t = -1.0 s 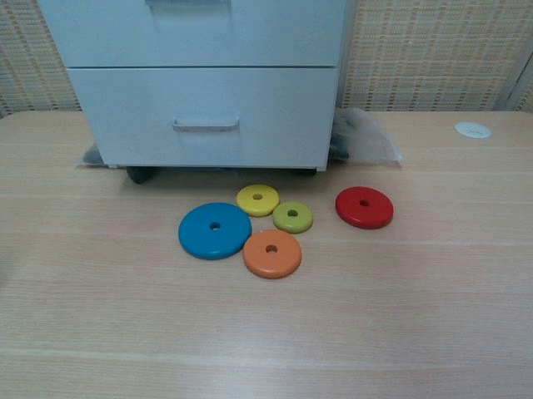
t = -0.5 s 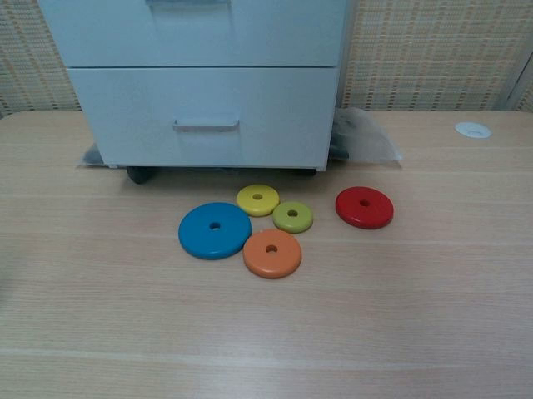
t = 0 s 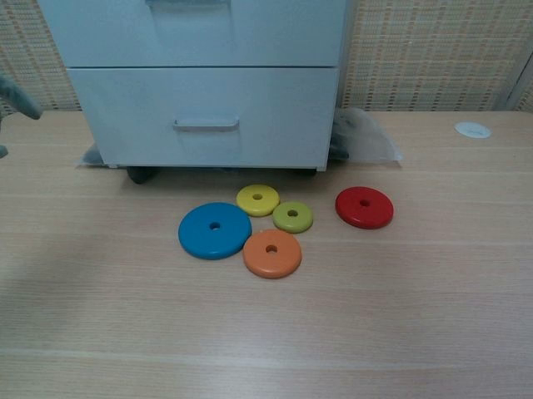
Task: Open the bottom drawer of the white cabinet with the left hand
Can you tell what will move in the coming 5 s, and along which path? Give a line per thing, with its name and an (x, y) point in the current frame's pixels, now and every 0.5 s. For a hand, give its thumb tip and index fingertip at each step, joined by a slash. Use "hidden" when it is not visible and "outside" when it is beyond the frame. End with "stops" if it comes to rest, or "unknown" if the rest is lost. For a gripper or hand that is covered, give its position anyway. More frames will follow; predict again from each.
white drawer with handle: (210, 117) (210, 117) (210, 117) (210, 117) (210, 117) (209, 118) (207, 122) (202, 131) (199, 137) (195, 145) (192, 154)
five-fingered robot hand: (6, 150)/(38, 116) (119, 116)/(169, 91) (186, 113)/(232, 95) (199, 121)/(238, 105) (193, 128)/(231, 115) (186, 134)/(223, 125) (182, 143)/(218, 134) (176, 155)/(215, 148) (167, 166)/(210, 158) (157, 185)/(206, 174) (153, 197)/(206, 188)

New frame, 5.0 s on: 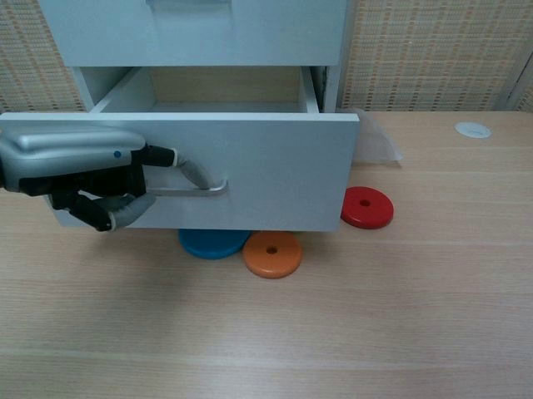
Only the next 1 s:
five-fingered robot hand: (153, 197)/(206, 188) (92, 137)/(143, 143) outside

